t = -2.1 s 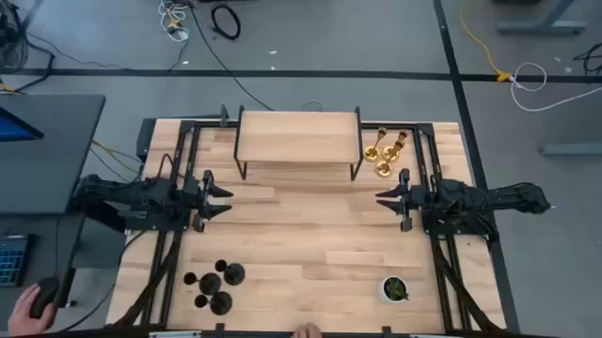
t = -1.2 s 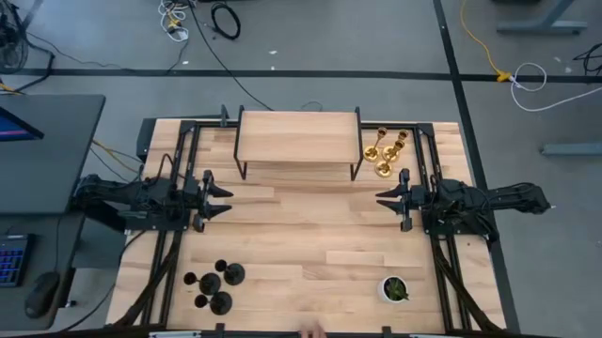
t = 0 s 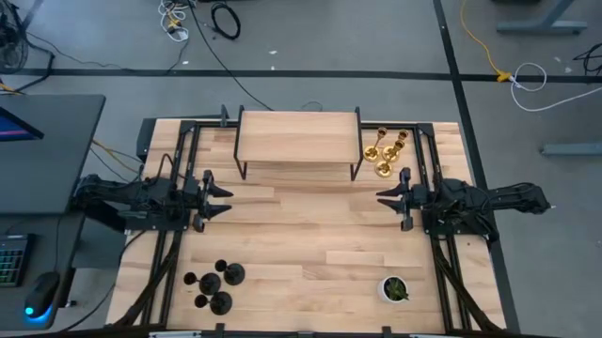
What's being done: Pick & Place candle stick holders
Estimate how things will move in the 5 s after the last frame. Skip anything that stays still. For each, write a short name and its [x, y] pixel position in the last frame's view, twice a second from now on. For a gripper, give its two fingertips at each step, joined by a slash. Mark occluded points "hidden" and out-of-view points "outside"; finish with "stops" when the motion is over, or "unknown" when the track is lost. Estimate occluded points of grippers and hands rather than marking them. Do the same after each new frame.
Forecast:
robot's right gripper: [376, 199]/[376, 194] [382, 177]/[383, 173] [389, 161]/[392, 158] [394, 158]/[398, 155] [395, 158]/[399, 156] [391, 162]/[398, 159] [391, 162]/[403, 157] [389, 159]/[401, 155] [389, 155]/[401, 151] [385, 153]/[397, 149] [386, 153]/[390, 151]

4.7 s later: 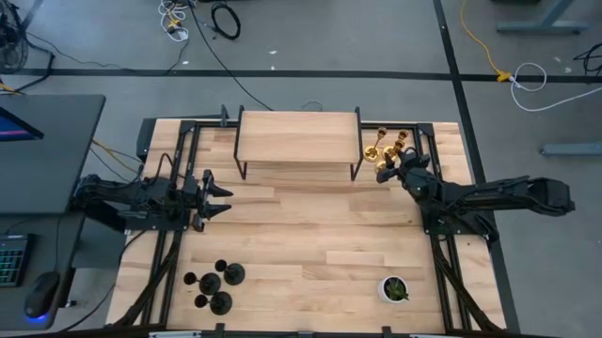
gold candlestick holder: [388, 161] [388, 160] [384, 157] [380, 155] [374, 152] [367, 149] [360, 146] [334, 147] [309, 148] [293, 149] [293, 151]
robot's left gripper: [234, 195]/[232, 206] [234, 195]/[232, 206] [234, 195]/[232, 206] [234, 195]/[232, 206] [234, 195]/[232, 206] [234, 195]/[232, 206] [233, 191]/[231, 203] [231, 184]/[231, 196] [233, 176]/[234, 188] [247, 158]/[249, 169] [281, 148]/[283, 160]
robot's right gripper: [385, 152]/[395, 149] [388, 152]/[388, 152] [387, 153]/[387, 153] [380, 150]/[381, 149] [372, 140]/[372, 140] [373, 131]/[373, 131] [356, 140]/[356, 140] [331, 144]/[332, 144] [301, 144]/[301, 143] [289, 145]/[289, 145] [289, 145]/[289, 145]

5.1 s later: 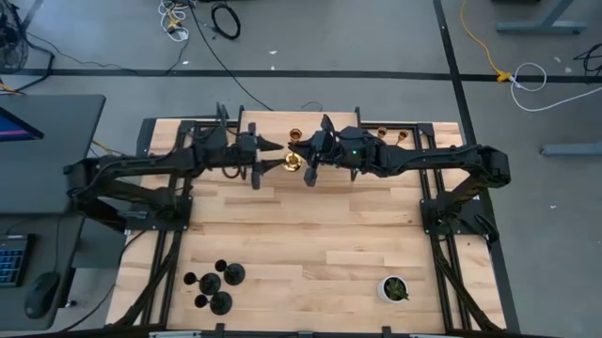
gold candlestick holder: [293, 151] [293, 151] [293, 151] [293, 153] [293, 152] [287, 136] [270, 108] [261, 99] [263, 100] [262, 102] [260, 104]
robot's left gripper: [285, 148]/[287, 160] [295, 147]/[296, 159] [295, 147]/[295, 152] [297, 149]/[297, 153] [300, 149]/[300, 150] [295, 136]/[295, 137] [275, 109]/[275, 110] [265, 101]/[266, 101] [268, 102]/[268, 103] [267, 105]/[268, 107] [267, 107]/[268, 109]
robot's right gripper: [289, 146]/[289, 146] [289, 146]/[289, 146] [289, 146]/[289, 146] [289, 147]/[289, 147] [289, 148]/[289, 147] [291, 149]/[294, 142] [296, 157]/[301, 145] stops

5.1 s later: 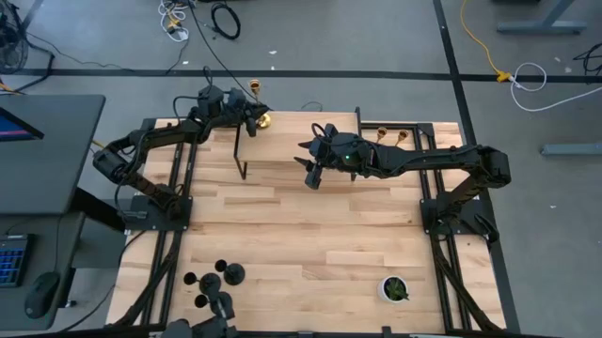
robot's left gripper: [267, 107]/[268, 109] [266, 106]/[268, 111] [252, 103]/[257, 113] [243, 129]/[245, 141] [232, 188]/[224, 201] [237, 217]/[229, 230] [233, 236]/[224, 250] [227, 245]/[219, 259] [226, 254]/[217, 267] [232, 263]/[224, 277] [232, 267]/[226, 277]

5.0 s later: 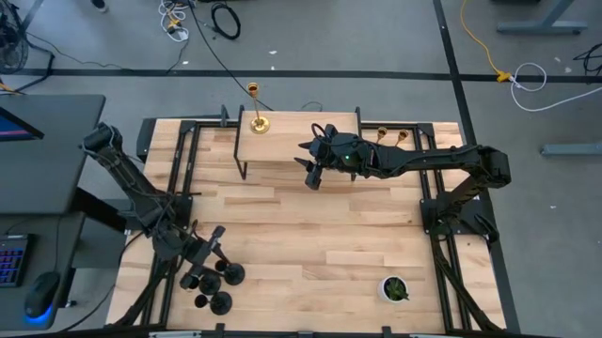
black candlestick holder: [230, 272] [229, 267] [233, 253] [231, 220] [230, 185] [229, 151] [245, 139] [252, 134] stops
robot's left gripper: [232, 267]/[226, 277] [230, 271]/[228, 273] [233, 253]/[232, 255] [226, 214]/[226, 216] [216, 164]/[217, 167] [227, 143]/[228, 145] [245, 125]/[245, 127] [257, 120]/[258, 121] stops

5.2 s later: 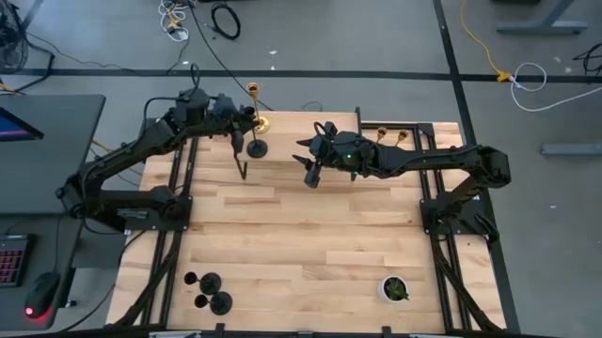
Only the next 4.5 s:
robot's left gripper: [257, 118]/[259, 123] [252, 112]/[257, 122] [240, 108]/[246, 119] [229, 128]/[233, 139] [226, 154]/[225, 167] stops
robot's right gripper: [293, 155]/[298, 143] [293, 156]/[298, 143] [293, 156]/[298, 144] [293, 156]/[298, 144] [302, 150]/[308, 138] [334, 122]/[344, 114] [373, 124]/[385, 120] [384, 143]/[395, 140] [385, 150]/[396, 148] [387, 146]/[397, 145]

